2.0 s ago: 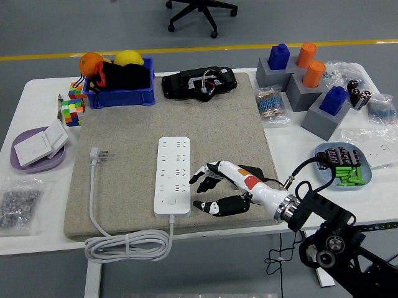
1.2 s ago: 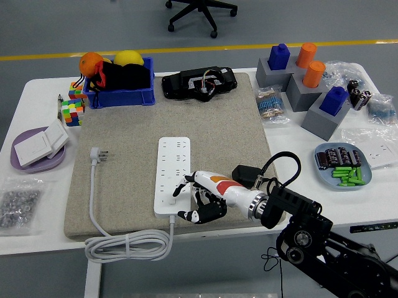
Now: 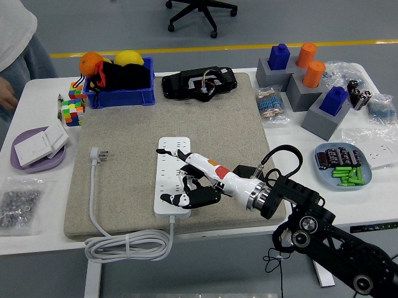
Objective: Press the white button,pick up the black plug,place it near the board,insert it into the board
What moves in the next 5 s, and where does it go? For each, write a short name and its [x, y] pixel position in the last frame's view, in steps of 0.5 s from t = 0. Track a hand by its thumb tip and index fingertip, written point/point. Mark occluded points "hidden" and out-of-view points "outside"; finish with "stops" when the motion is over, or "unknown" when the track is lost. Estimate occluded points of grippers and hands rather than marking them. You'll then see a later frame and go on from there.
robot hand: [161, 197]/[157, 151] [173, 228]/[165, 183] [177, 239]/[168, 204] [179, 236]/[170, 203] [182, 233]/[173, 201] [178, 221]/[167, 188] [167, 187]/[155, 151] [198, 193]/[191, 143] [223, 191]/[224, 144] [243, 191]/[236, 156] [252, 188]/[242, 165]
human hand on the left: [15, 95]/[18, 107] outside outside [17, 49]/[14, 54] [26, 56]/[24, 61] [25, 58]/[23, 64] [22, 56]/[19, 61] [20, 57]/[18, 62] [17, 56]/[16, 61] stops
human hand on the right: outside outside [147, 114]/[180, 120] [155, 145]/[193, 148] stops

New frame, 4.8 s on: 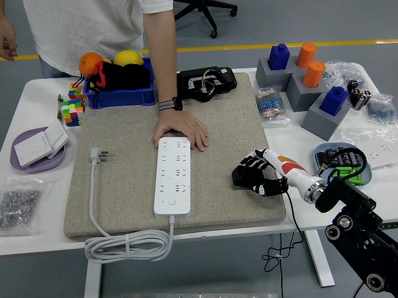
robot hand: [251, 188]/[241, 163] [253, 188]/[244, 166] [252, 187]/[246, 167] [249, 190]/[244, 170] [241, 188]/[232, 169] [236, 188]/[223, 169] [231, 189]/[219, 171] [225, 194]/[217, 168] [225, 197]/[220, 162] [230, 196]/[228, 169] [235, 197]/[234, 170]
human hand on the left: [16, 55]/[14, 60] [17, 57]/[16, 61] [19, 57]/[17, 61] [19, 57]/[17, 62] [20, 58]/[19, 62] stops

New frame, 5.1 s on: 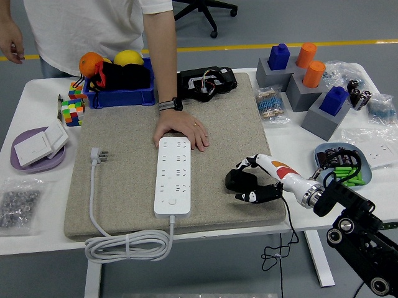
black plug adapter: [241, 181] [241, 181] [241, 182] [240, 183] [240, 184] [236, 183] [213, 175] [195, 178] [191, 180] [187, 181] [187, 180]
robot hand: [236, 197]/[235, 170] [239, 196]/[238, 171] [244, 192]/[239, 173] [243, 195]/[239, 174] [243, 196]/[241, 176] [240, 194]/[235, 173] [218, 187]/[211, 164] [200, 188]/[191, 167] [195, 190]/[187, 167] [192, 190]/[183, 168] [192, 188]/[183, 167]
human hand on the left: [23, 59]/[21, 64] [23, 59]/[21, 64] [23, 59]/[21, 64] [23, 59]/[21, 64] [24, 59]/[22, 64] [25, 59]/[22, 64] [21, 66]/[20, 70] [4, 92]/[10, 97] [7, 99]/[14, 101] stops

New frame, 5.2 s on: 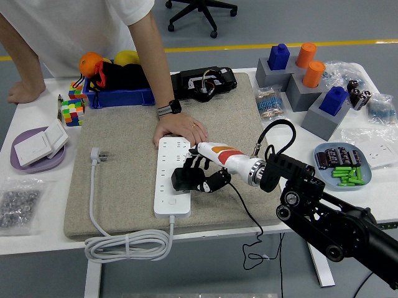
black plug adapter: [188, 179] [188, 179] [185, 179] [186, 177] [193, 173] [196, 170] [194, 174] [195, 178] [193, 177] [192, 179] [191, 182]
robot hand: [193, 187]/[184, 166] [193, 187]/[184, 166] [191, 188]/[181, 166] [191, 186]/[181, 164] [198, 183]/[188, 161] [201, 180]/[191, 158] [199, 184]/[188, 162] [200, 188]/[189, 165] [198, 187]/[187, 164] [197, 189]/[187, 167] [197, 192]/[186, 169]

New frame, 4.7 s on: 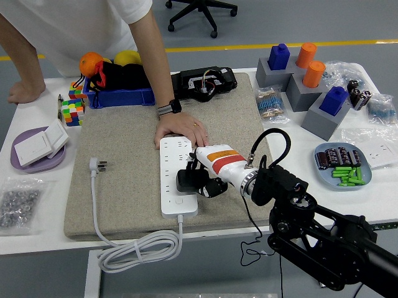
robot hand: [198, 191]/[187, 168] [197, 192]/[186, 169] [191, 194]/[180, 171] [194, 195]/[183, 171] [190, 198]/[179, 171] [187, 188]/[171, 144] [218, 144]/[214, 88] [267, 115]/[275, 67] [302, 103]/[312, 65] [320, 94]/[332, 56] [337, 97]/[351, 56]
human hand on the left: [9, 101]/[16, 102] [9, 101]/[16, 102] [8, 102]/[16, 103] [9, 101]/[16, 103] [9, 101]/[16, 102] [9, 101]/[16, 102] [5, 79]/[7, 82] outside outside outside outside
human hand on the right: [157, 148]/[194, 147] [157, 148]/[193, 147] [156, 148]/[193, 147] [157, 148]/[194, 147] [158, 148]/[194, 147] [158, 148]/[194, 147] [157, 142]/[196, 138] outside outside outside outside

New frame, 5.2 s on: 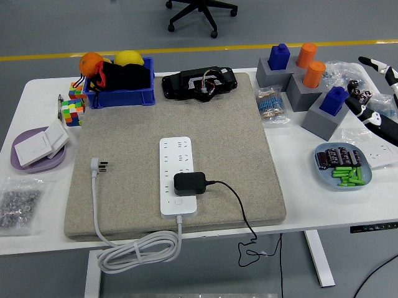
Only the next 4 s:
robot hand: [345, 101]/[359, 59] [355, 107]/[370, 70] [356, 111]/[375, 74] [349, 115]/[369, 80] [341, 116]/[360, 79] [328, 117]/[346, 78] [331, 113]/[348, 75] [324, 114]/[341, 77] [321, 114]/[340, 76]

